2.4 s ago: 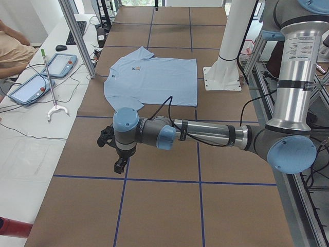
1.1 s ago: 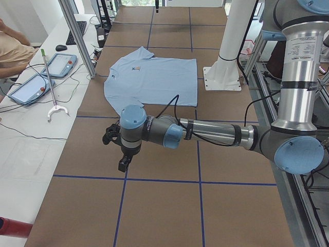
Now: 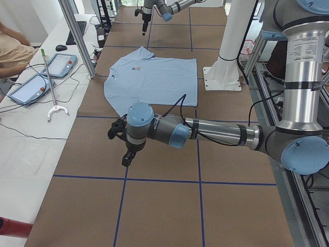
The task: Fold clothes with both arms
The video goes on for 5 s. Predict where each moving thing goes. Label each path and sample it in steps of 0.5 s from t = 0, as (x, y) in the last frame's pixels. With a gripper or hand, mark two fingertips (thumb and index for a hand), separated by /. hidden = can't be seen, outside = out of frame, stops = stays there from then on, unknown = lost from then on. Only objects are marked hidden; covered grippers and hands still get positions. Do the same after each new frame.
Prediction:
robot's left gripper: (128, 164)/(138, 148) (128, 163)/(138, 147) (128, 163)/(138, 147) (128, 163)/(138, 147) (128, 163)/(138, 147) (128, 162)/(138, 146) (128, 160)/(138, 145) (128, 160)/(138, 144) (129, 158)/(140, 142) (129, 156)/(139, 140) (129, 148)/(138, 131)
robot's right gripper: (144, 36)/(146, 32) (137, 44)/(140, 40) (138, 47)/(141, 43) (140, 48)/(141, 46) (141, 48)/(143, 45) (142, 47)/(142, 46) (142, 48)/(142, 48) (137, 53)/(137, 53) (133, 58)/(133, 58) (133, 63)/(134, 62) (133, 61)/(137, 58)

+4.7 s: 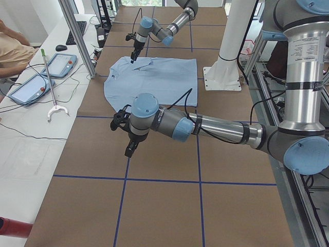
robot's left gripper: (130, 154)/(139, 138) (125, 144)/(134, 128) (126, 133)/(132, 118) (127, 119)/(131, 106) (122, 119)/(126, 107) (125, 116)/(127, 105) (124, 119)/(127, 109) (121, 118)/(123, 108) (121, 119)/(123, 110) (121, 119)/(123, 111) (122, 119)/(123, 112)
robot's right gripper: (132, 63)/(135, 61) (136, 57)/(140, 54) (151, 41)/(153, 40) (158, 34)/(160, 34) stops

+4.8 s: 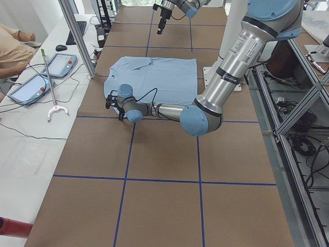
robot's left gripper: (121, 119)/(123, 112) (122, 117)/(123, 114) (123, 114)/(123, 114) (125, 98)/(125, 98) (130, 89)/(130, 89) (127, 90)/(127, 90) (130, 86)/(129, 82) (143, 80)/(142, 71) (146, 80)/(146, 70) stops
robot's right gripper: (158, 35)/(160, 35) (158, 35)/(160, 35) (158, 35)/(160, 35) (158, 35)/(160, 34) (158, 35)/(160, 35) (158, 35)/(160, 35) (158, 37)/(160, 37) (170, 49)/(173, 48) (190, 58)/(194, 55) (196, 61)/(199, 57) (195, 61)/(198, 59)

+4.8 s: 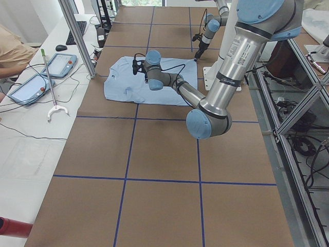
person's hand, left in image: outside outside outside outside outside outside outside outside (36, 44)/(40, 46) (42, 40)/(46, 40) (50, 40)/(55, 38)
person's hand, right in image: outside outside outside outside outside outside outside outside (36, 46)/(41, 47) (35, 44)/(40, 45) (46, 38)/(51, 40)
robot's left gripper: (146, 81)/(146, 71) (146, 81)/(146, 71) (147, 81)/(146, 71) (166, 84)/(164, 75) (185, 97)/(182, 89) (193, 103)/(190, 96) (195, 106)/(192, 99) (195, 106)/(192, 100) (195, 107)/(193, 102) (195, 101)/(195, 101) (198, 93)/(198, 93)
robot's right gripper: (195, 61)/(199, 58) (195, 61)/(197, 60) (195, 60)/(195, 60) (195, 59)/(195, 59) (195, 59)/(195, 59) (195, 59)/(195, 59) (195, 59)/(195, 59) (195, 59)/(195, 59) (195, 59)/(195, 59) (194, 58)/(194, 58) (196, 54)/(196, 54)

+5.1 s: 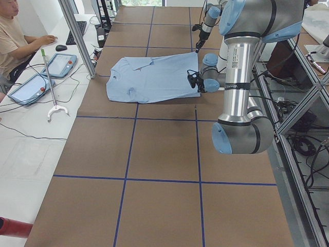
light blue T-shirt: (153, 79) (149, 79) (145, 79) (138, 79) (136, 79) (135, 80) stops
person's hand, right in image: (49, 37)/(55, 38) (55, 41)/(61, 43) (59, 44)/(66, 47) stops
robot's left gripper: (199, 91)/(199, 91) (194, 84)/(194, 84) (173, 86)/(173, 86) (146, 88)/(146, 88) (127, 91)/(127, 91) (119, 92)/(119, 92) (118, 93)/(118, 93) (118, 94)/(118, 93) (118, 93)/(117, 90) (126, 88)/(125, 84) (129, 86)/(128, 82)
robot's right gripper: (197, 53)/(197, 53) (190, 49)/(190, 49) (172, 46)/(172, 46) (149, 46)/(149, 46) (137, 48)/(137, 48) (132, 50)/(132, 50) (130, 50)/(130, 50) (129, 52)/(129, 52) (128, 52)/(130, 50) (144, 52)/(147, 50) (158, 56)/(162, 54)

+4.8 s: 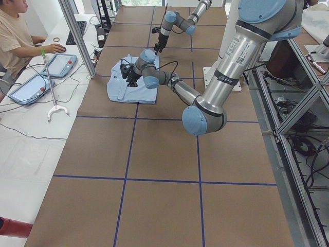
light blue T-shirt: (134, 80) (134, 80) (134, 80) (134, 80) (134, 80) (136, 79) (149, 74) (162, 70) (172, 67) stops
person's hand, left in image: outside (32, 16)/(40, 21) (27, 16)/(32, 15) (22, 15)/(25, 10) (22, 15)/(24, 11) (22, 15)/(24, 12) (23, 16)/(25, 13) (24, 17)/(26, 14) (24, 15)/(27, 12) (22, 7)/(29, 5) (22, 6)/(29, 5)
robot's left gripper: (128, 86)/(127, 82) (129, 86)/(128, 82) (129, 87)/(128, 83) (129, 87)/(128, 83) (129, 87)/(128, 83) (129, 86)/(128, 82) (129, 85)/(128, 81) (133, 78)/(132, 74) (144, 67)/(142, 62) (152, 69)/(150, 63) (160, 83)/(157, 77)
robot's right gripper: (156, 55)/(160, 53) (158, 58)/(162, 56) (156, 57)/(159, 56) (155, 58)/(159, 56) (156, 58)/(159, 56) (158, 57)/(158, 57) (165, 52)/(165, 52) (188, 46)/(188, 46) (204, 44)/(205, 43) (188, 43)/(192, 41) (163, 45)/(168, 44)

